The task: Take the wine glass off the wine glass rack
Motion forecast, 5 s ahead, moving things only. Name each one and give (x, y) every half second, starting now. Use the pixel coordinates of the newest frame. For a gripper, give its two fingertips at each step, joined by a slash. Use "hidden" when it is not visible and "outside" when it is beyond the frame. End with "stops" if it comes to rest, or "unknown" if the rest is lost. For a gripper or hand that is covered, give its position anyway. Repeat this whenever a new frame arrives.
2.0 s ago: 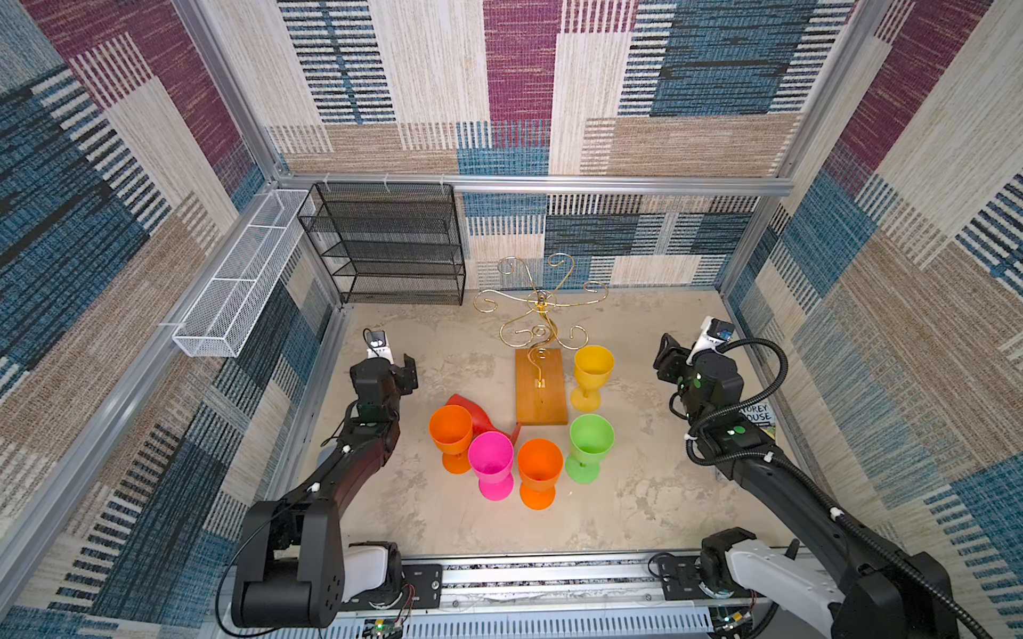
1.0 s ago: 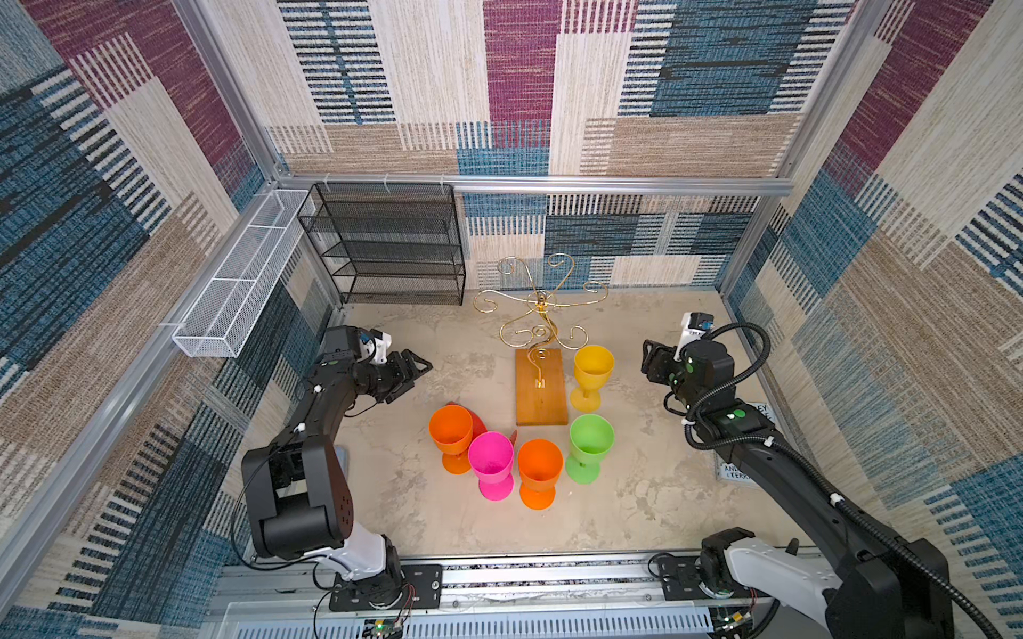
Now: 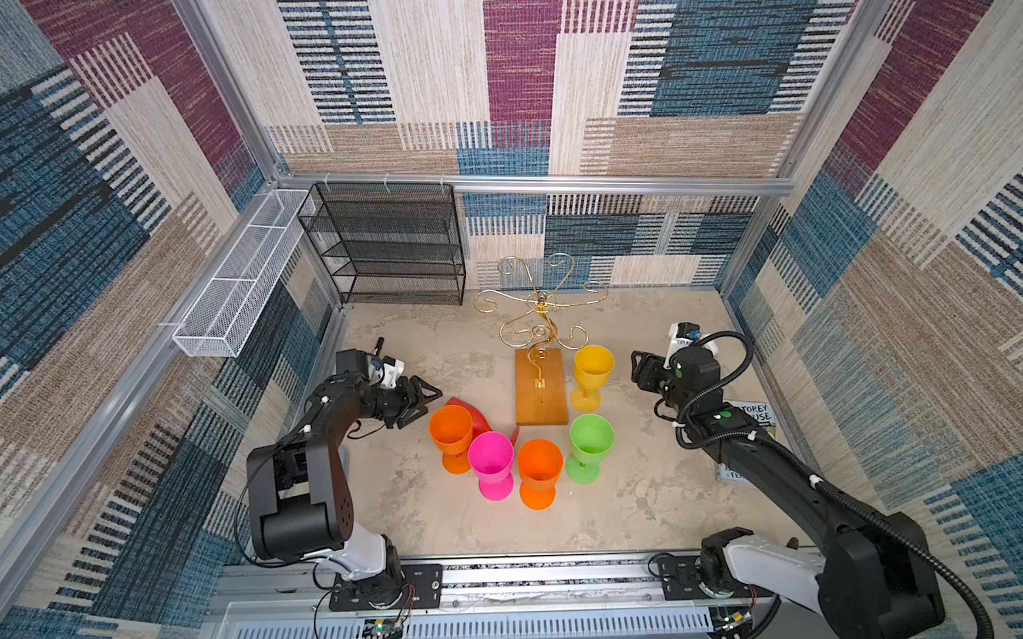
red wine glass: (476, 420) (476, 422) (476, 422) (476, 426) (474, 423) (449, 400) (450, 388) (454, 384) (458, 388) stops
robot's left gripper: (429, 409)/(442, 394) (440, 409)/(452, 395) (450, 414)/(459, 404) (454, 412)/(456, 409) (455, 407)/(455, 406) (439, 374)/(440, 373) (436, 354)/(437, 354) (459, 362)/(461, 362) (466, 368)/(467, 368) (468, 372)/(469, 372) (471, 374)/(476, 374)

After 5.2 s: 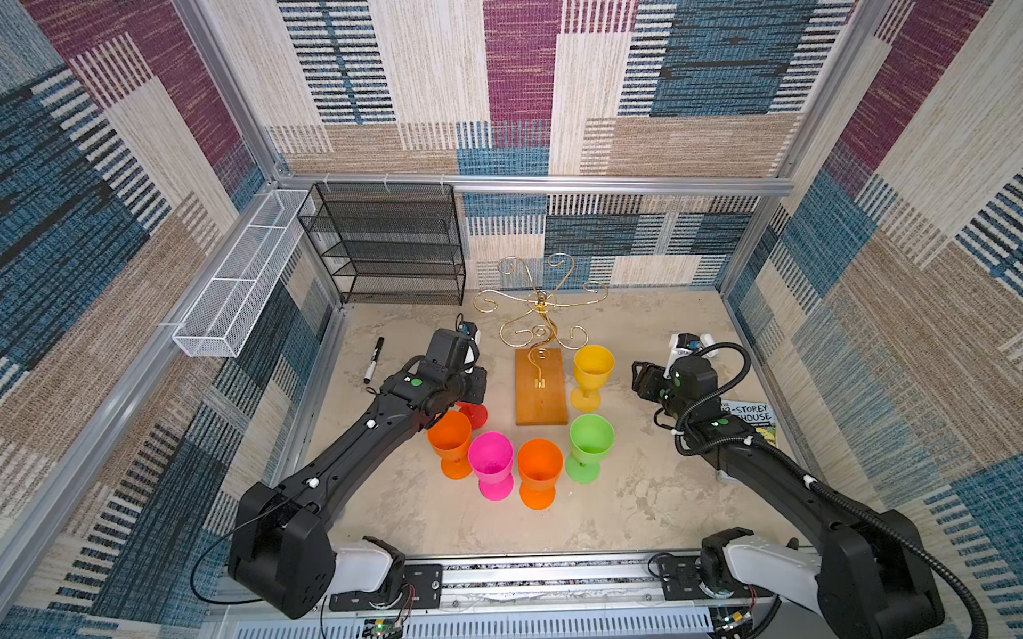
robot's left gripper: (473, 377)/(480, 378) (467, 375)/(486, 378) (423, 355)/(463, 360) (370, 379)/(411, 370) (365, 382)/(404, 372) (377, 395)/(415, 388) (384, 386)/(422, 383) stops
robot's right gripper: (635, 364)/(658, 371) (635, 366)/(658, 373) (635, 366)/(658, 373) (640, 353)/(665, 359) (640, 359)/(665, 364) (635, 357)/(660, 362) (654, 347)/(680, 352) (671, 366)/(697, 370) (668, 367)/(710, 373) stops

